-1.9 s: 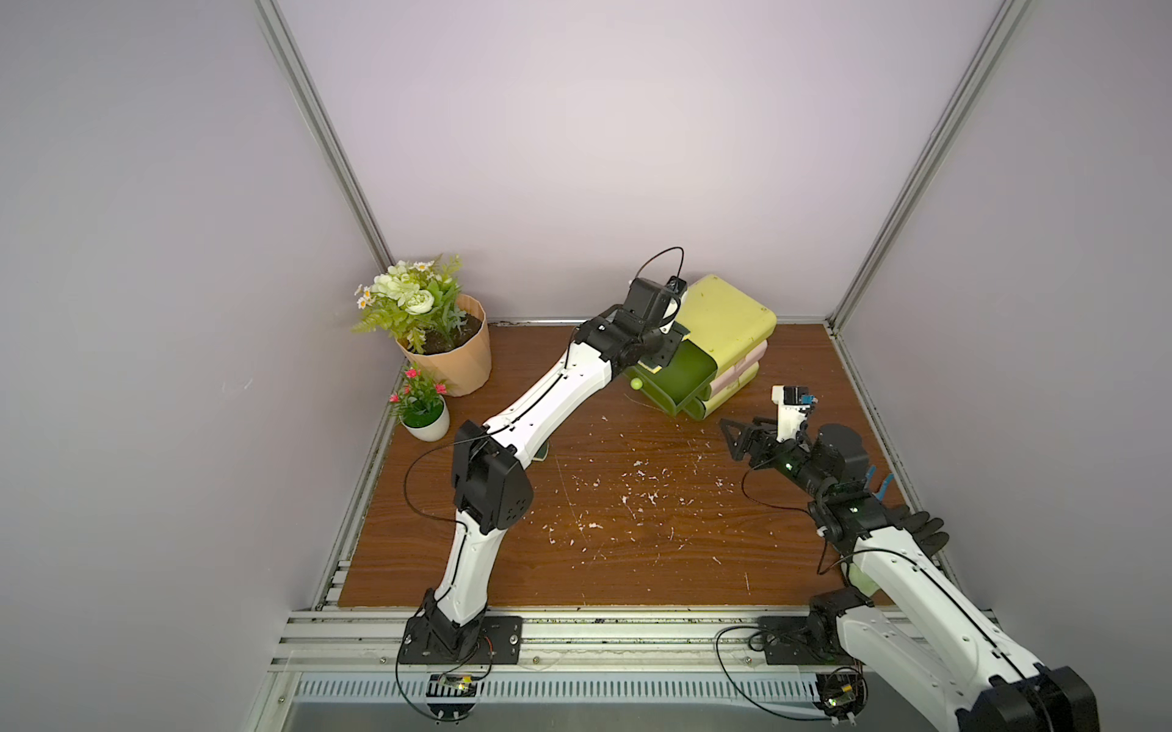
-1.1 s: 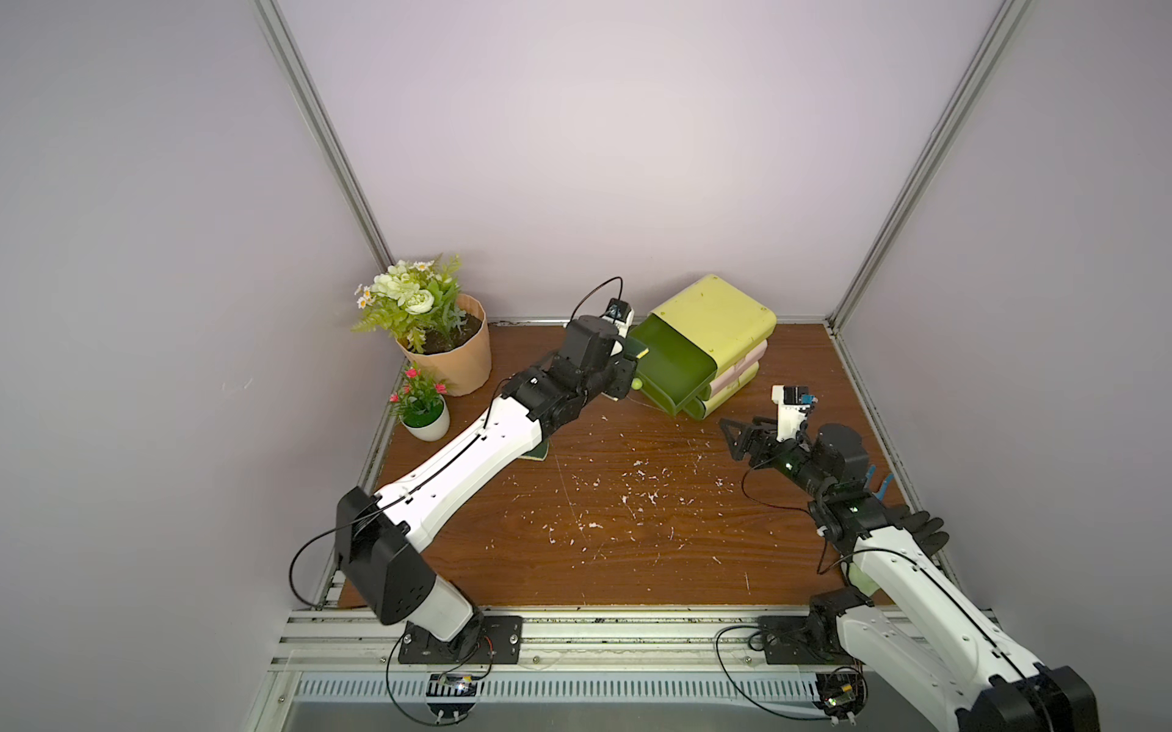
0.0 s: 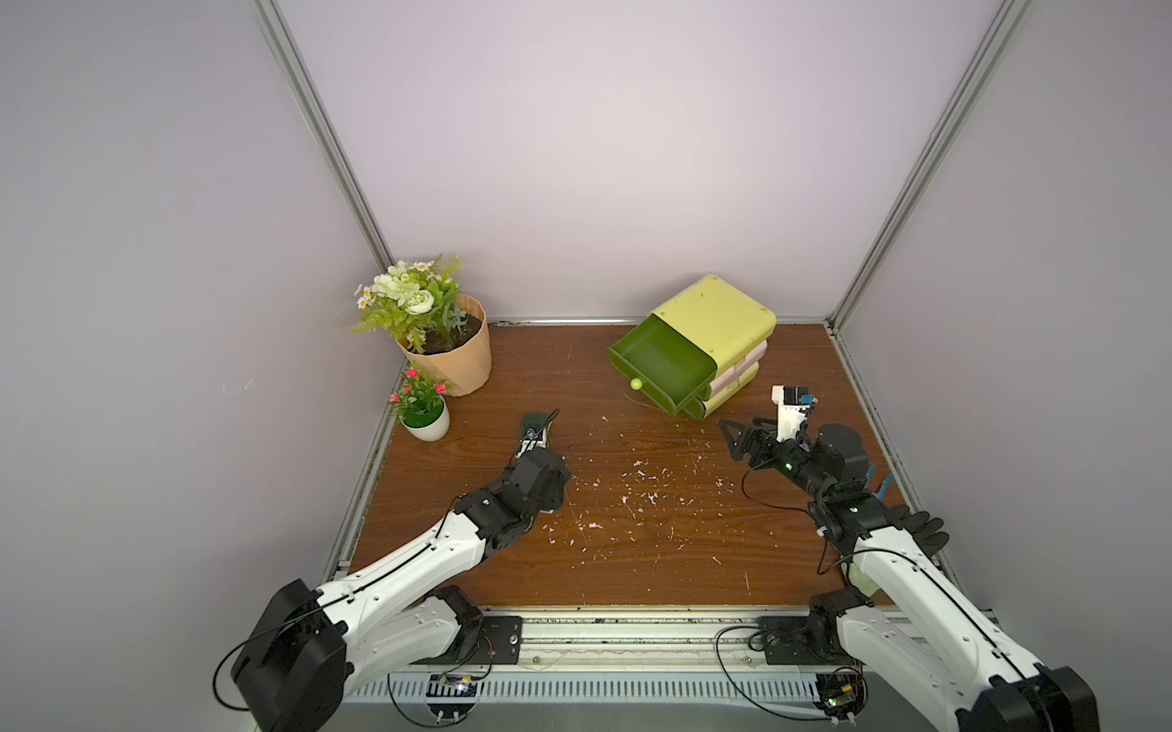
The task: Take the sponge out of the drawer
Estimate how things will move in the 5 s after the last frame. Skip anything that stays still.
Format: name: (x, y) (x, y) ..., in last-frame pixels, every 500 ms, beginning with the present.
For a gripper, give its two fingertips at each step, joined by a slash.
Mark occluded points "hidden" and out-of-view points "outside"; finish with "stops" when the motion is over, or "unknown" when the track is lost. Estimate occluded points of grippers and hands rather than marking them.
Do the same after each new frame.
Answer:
green drawer with round knob: (667, 364) (667, 364) (667, 364) (667, 364) (667, 364) (667, 364) (667, 364) (667, 364) (667, 364) (671, 358) (683, 346)
robot's left gripper: (530, 470)/(558, 470) (522, 487)/(550, 486) (515, 493)/(545, 491) (506, 494)/(550, 490) (545, 454)/(581, 445) (587, 430)/(603, 422) (624, 407)/(634, 399) (632, 392)/(639, 384) (634, 389)/(642, 382) (642, 376)/(646, 372) (654, 360)/(658, 356)

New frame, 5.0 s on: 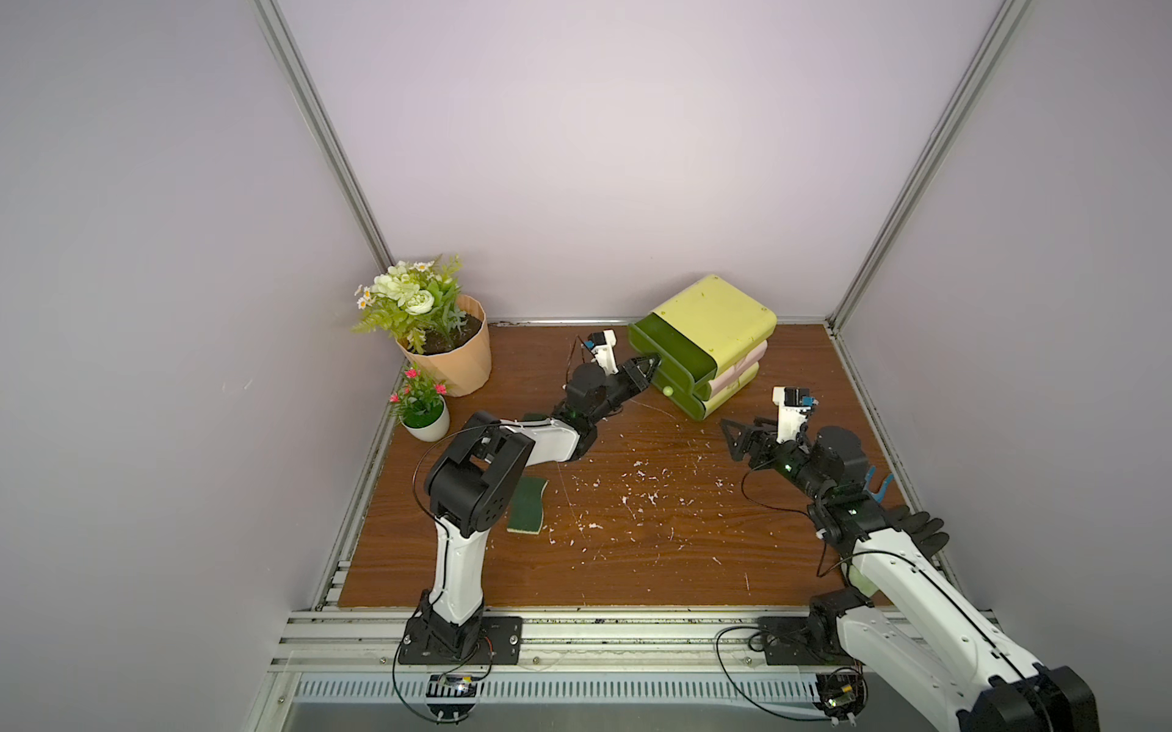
green drawer with round knob: (683, 346) (695, 337) (701, 333) stops
robot's left gripper: (654, 360)/(658, 356) (666, 347)/(671, 344) (674, 340)/(681, 336) (661, 361)/(675, 351) (657, 366)/(668, 356) (659, 368)/(670, 358) (666, 364)/(675, 353) (668, 368)/(675, 358) (674, 366)/(680, 358) (673, 366)/(677, 361) (667, 370)/(671, 365)

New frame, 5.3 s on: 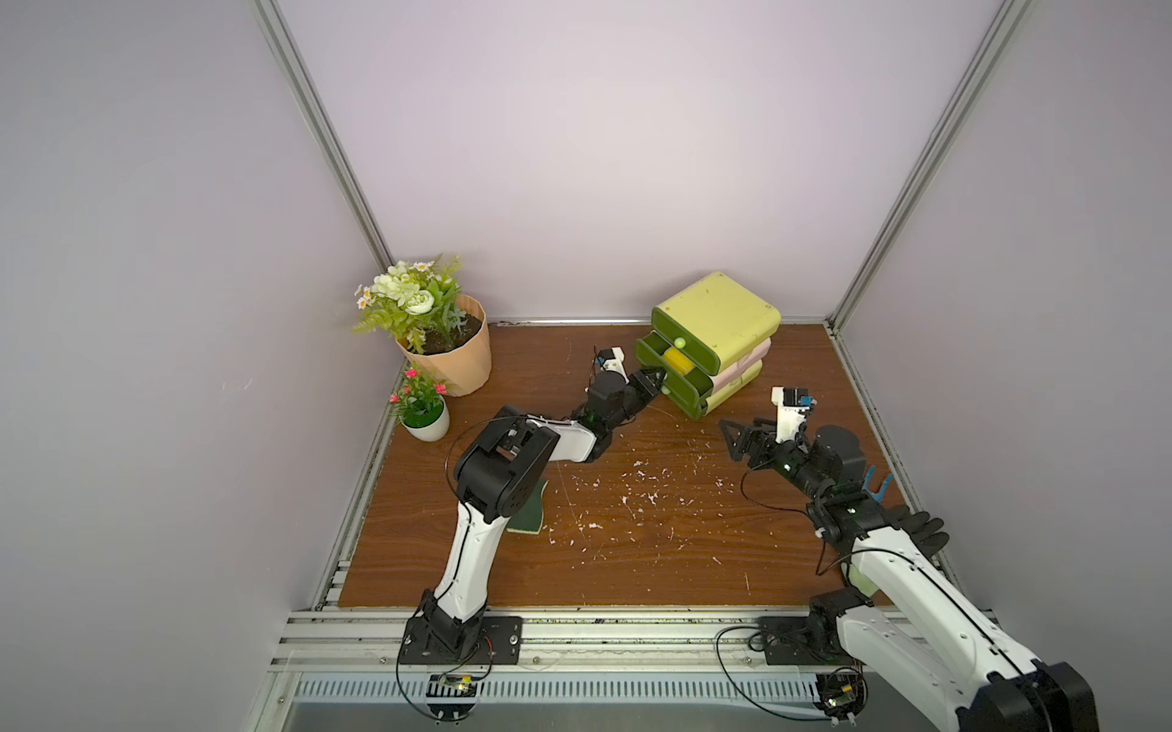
robot's left gripper: (662, 376)/(666, 371) (651, 388)/(655, 383) (641, 398)/(650, 389) (630, 403)/(644, 390) (615, 387)/(643, 377) (651, 356)/(690, 361) (648, 357)/(685, 368) stops

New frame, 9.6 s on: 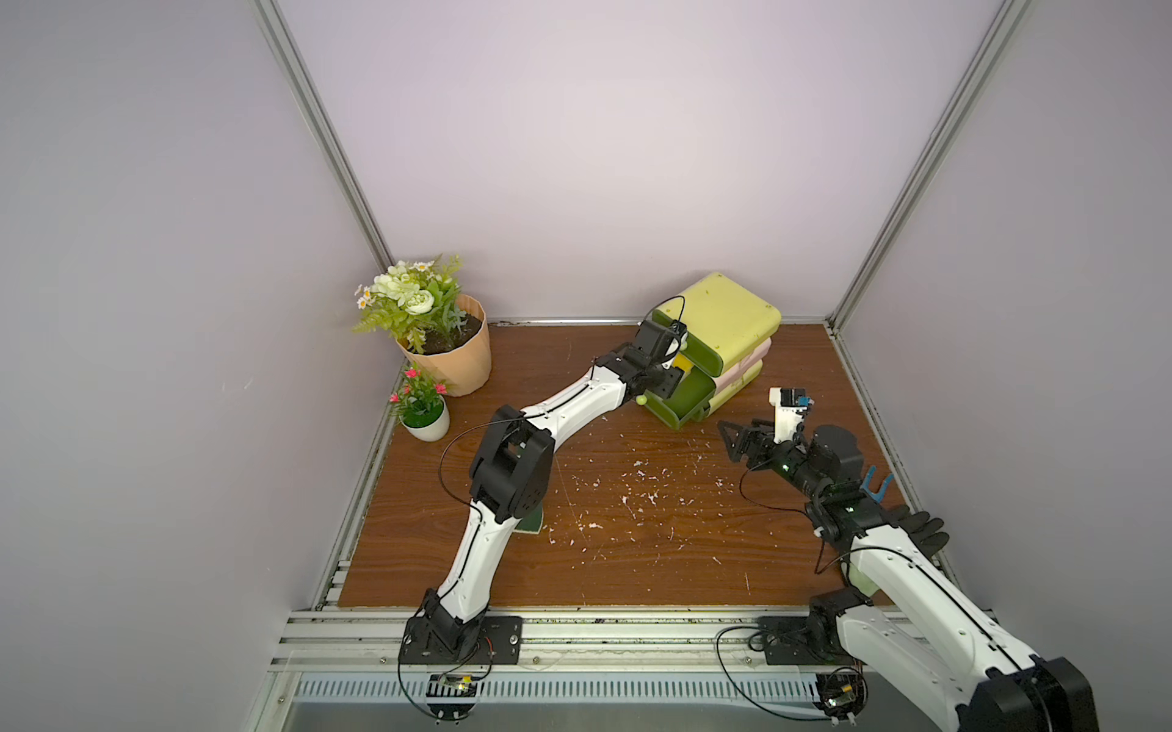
yellow sponge: (670, 368) (668, 364) (667, 366) (655, 371) (619, 390) (594, 419) (582, 432) stops
robot's left gripper: (658, 365)/(679, 376) (655, 361)/(676, 372) (653, 361)/(674, 374) (636, 367)/(660, 379) (590, 401)/(614, 407) (574, 438)/(597, 439) (567, 442)/(591, 441) (573, 433)/(597, 431) (565, 434)/(595, 432) (565, 432)/(604, 430) (581, 422)/(621, 423)

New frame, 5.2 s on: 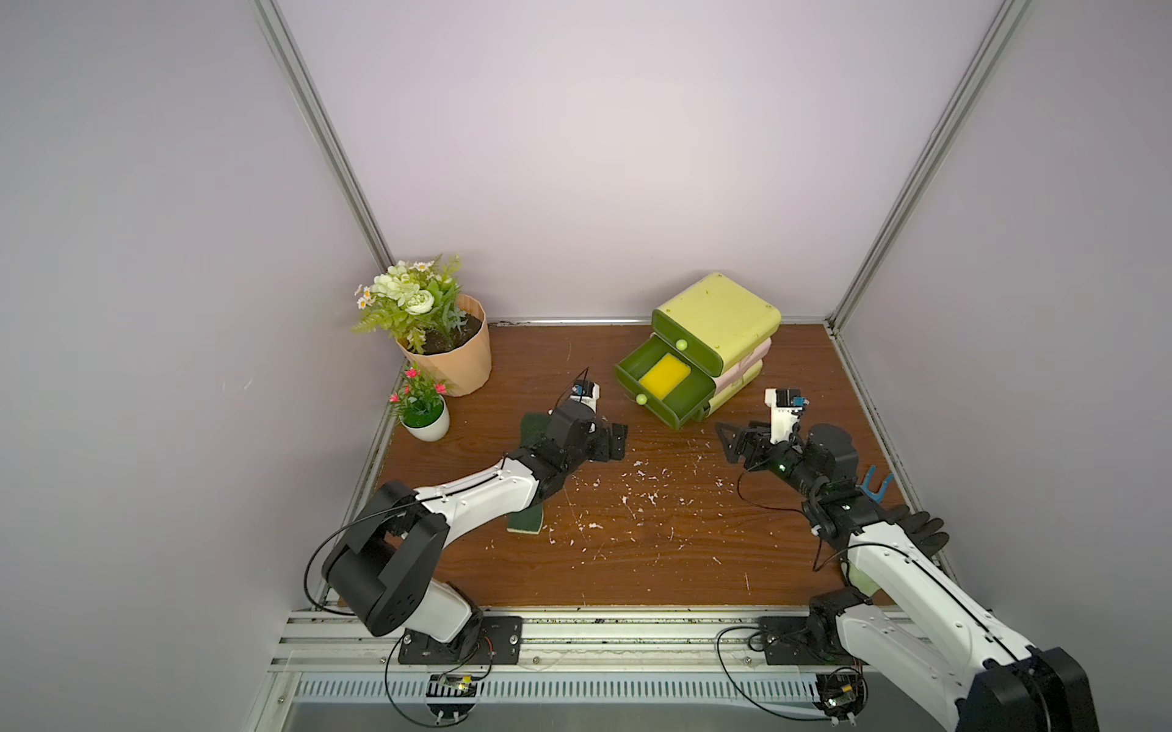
robot's left gripper: (588, 423)/(627, 426) (589, 432)/(628, 435) (558, 427)/(601, 437) (538, 440)/(582, 455) stops
robot's right gripper: (717, 424)/(748, 421) (711, 423)/(742, 418) (720, 415)/(749, 417) (708, 408)/(736, 411) (687, 390)/(712, 396) (678, 384)/(703, 393) (662, 369)/(685, 382) stops

